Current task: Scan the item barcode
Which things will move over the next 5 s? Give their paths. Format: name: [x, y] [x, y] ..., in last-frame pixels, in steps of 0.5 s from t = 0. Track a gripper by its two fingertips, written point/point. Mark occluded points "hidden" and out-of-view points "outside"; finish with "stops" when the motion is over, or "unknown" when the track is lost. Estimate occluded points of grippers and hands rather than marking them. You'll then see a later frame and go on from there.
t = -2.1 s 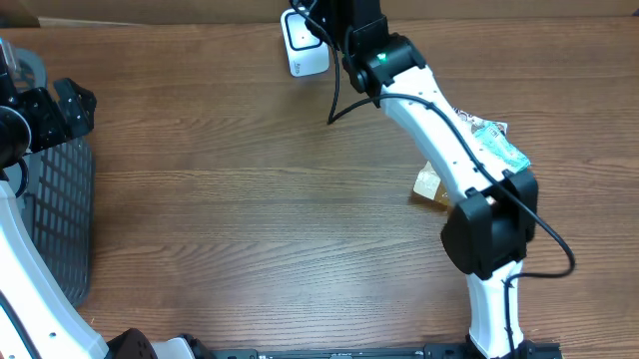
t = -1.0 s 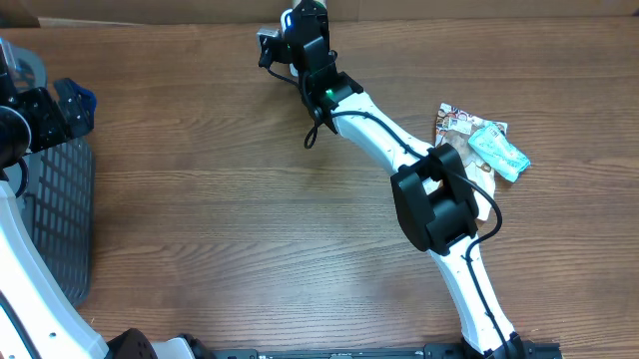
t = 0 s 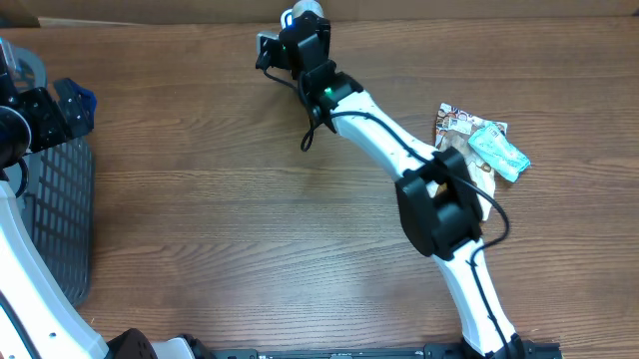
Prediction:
small jar with green lid: [308, 14] [329, 88] [349, 163] [403, 152] [433, 152] stops
beige and brown snack pouch: [462, 162] [462, 162] [462, 162] [465, 162] [477, 167] stops
light teal packet: [499, 151] [499, 151] [499, 151] hidden hidden hidden [528, 155] stops
robot's right gripper: [310, 45]/[312, 18] [302, 96]/[325, 69] [340, 159]/[365, 145] [400, 144]/[429, 143] [416, 148]/[461, 151] [420, 116]/[471, 119] [443, 114]/[504, 112] [445, 117]/[506, 114] [483, 116]/[553, 108] [474, 163]/[535, 156] [451, 198]/[504, 189]

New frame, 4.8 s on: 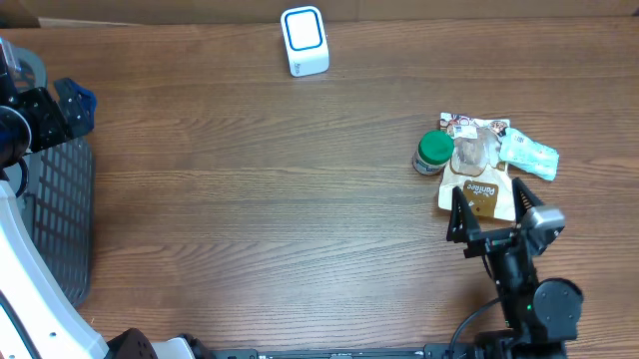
robot's left gripper: [22, 124]/[86, 101] [22, 124]/[86, 101] [22, 124]/[86, 101] [22, 124]/[86, 101] [81, 103]/[145, 93] [140, 145]/[203, 150] [150, 179]/[211, 190] [156, 201]/[214, 209] [161, 206]/[216, 214] stops
robot's right gripper: [457, 189]/[512, 180] [444, 205]/[494, 198] stops

